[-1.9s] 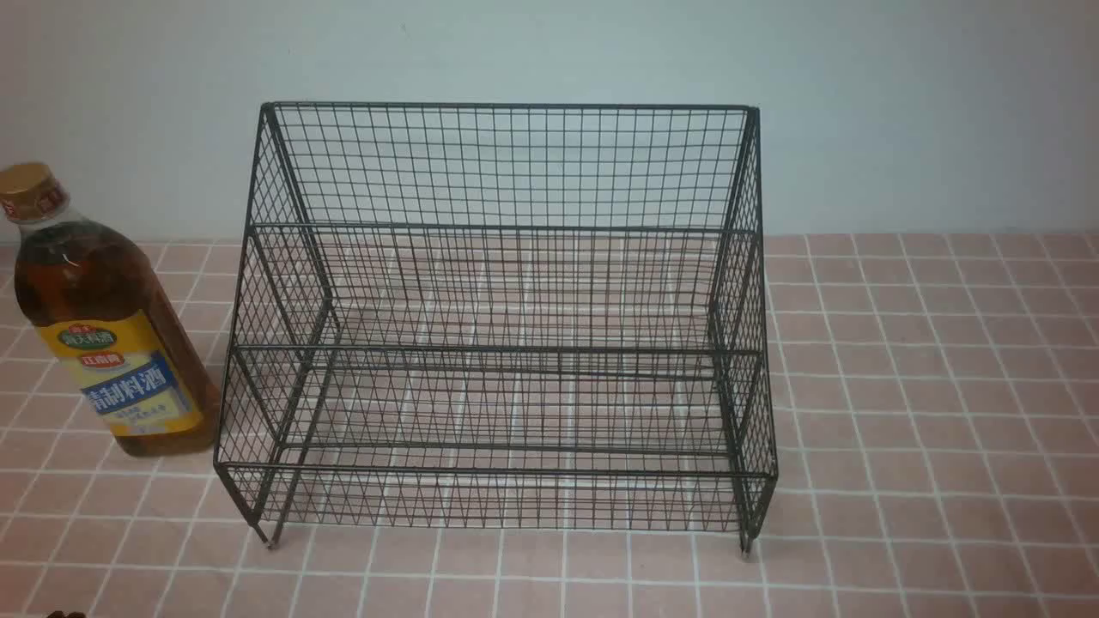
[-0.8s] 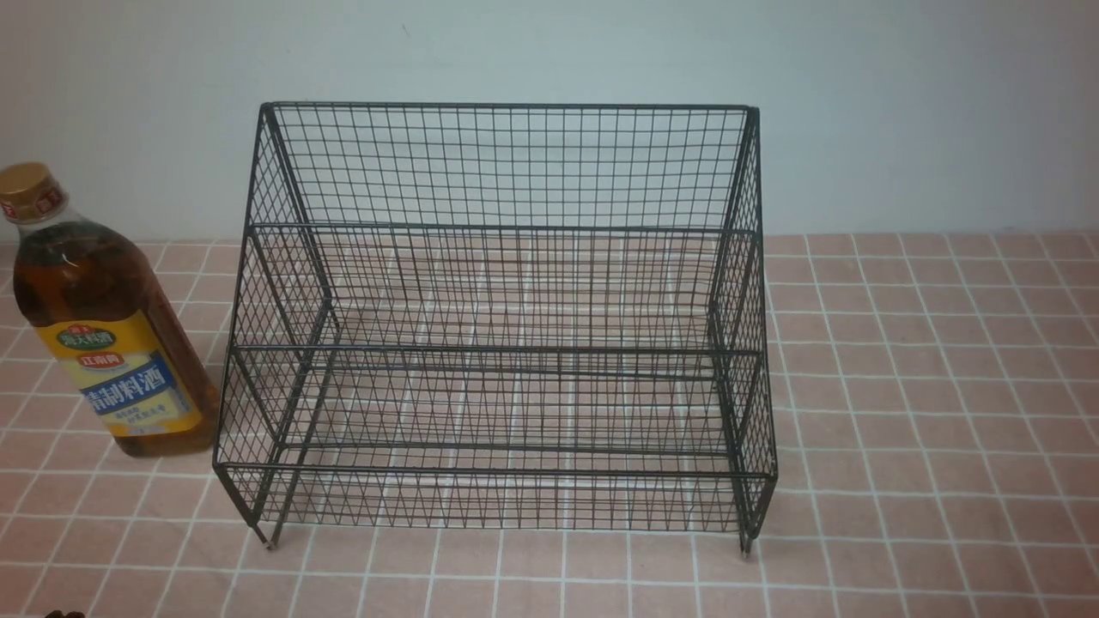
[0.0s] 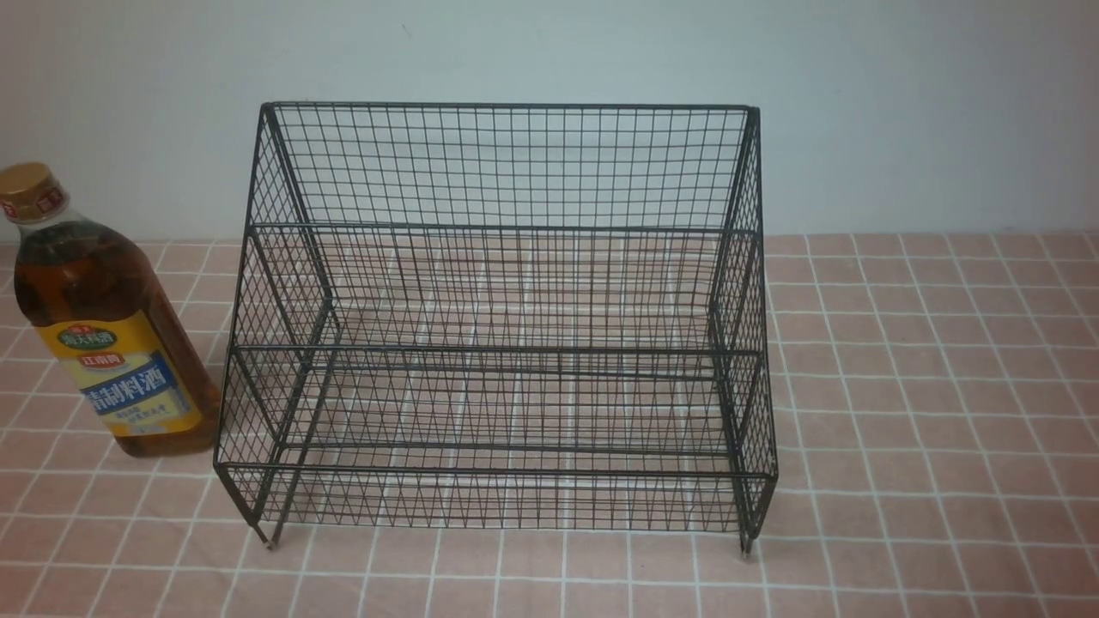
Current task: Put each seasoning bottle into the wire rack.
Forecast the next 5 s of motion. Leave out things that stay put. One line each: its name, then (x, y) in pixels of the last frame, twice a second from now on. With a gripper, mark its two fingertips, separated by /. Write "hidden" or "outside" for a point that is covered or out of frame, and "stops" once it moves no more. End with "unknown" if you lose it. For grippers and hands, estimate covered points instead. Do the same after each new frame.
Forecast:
cooking wine bottle with yellow label: (112, 323) (112, 323) (112, 323) (104, 305) (66, 213) (29, 122) (19, 60) (159, 88) (269, 149) (318, 221) (332, 261)
robot's left gripper: outside outside outside/(53, 123) outside/(88, 172) (51, 182)/(107, 177) (5, 40)/(67, 40) outside outside outside (224, 25)/(277, 10) (263, 98)/(315, 92)

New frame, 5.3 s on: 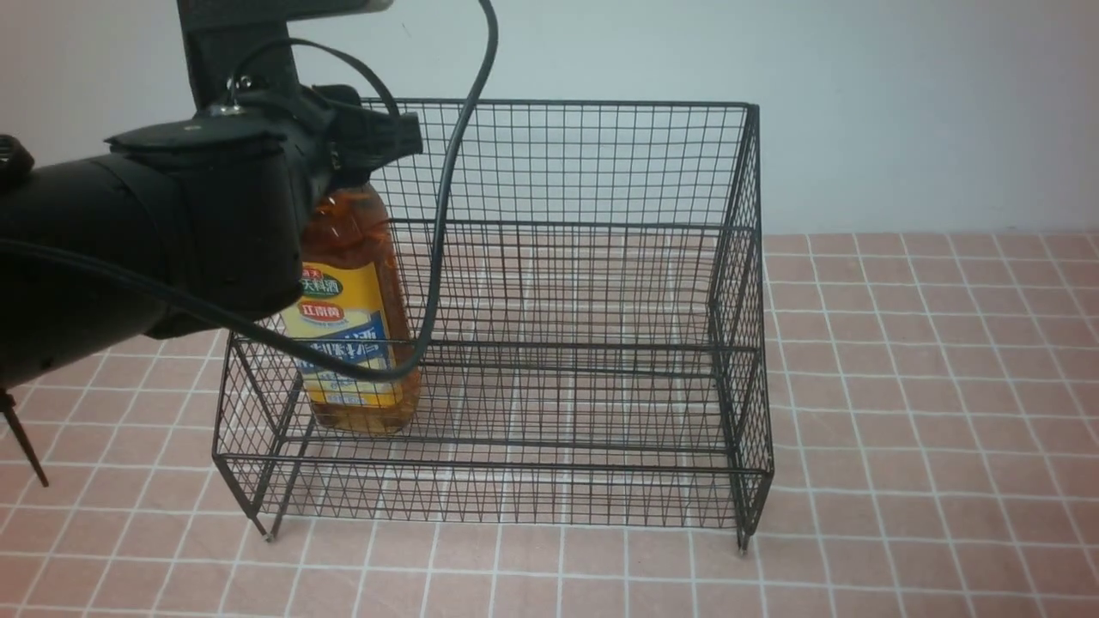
robot's left gripper: (285, 122)/(335, 117) (222, 24)/(299, 35) outside outside (528, 235)/(528, 235) (179, 381)/(180, 382) outside outside outside outside outside

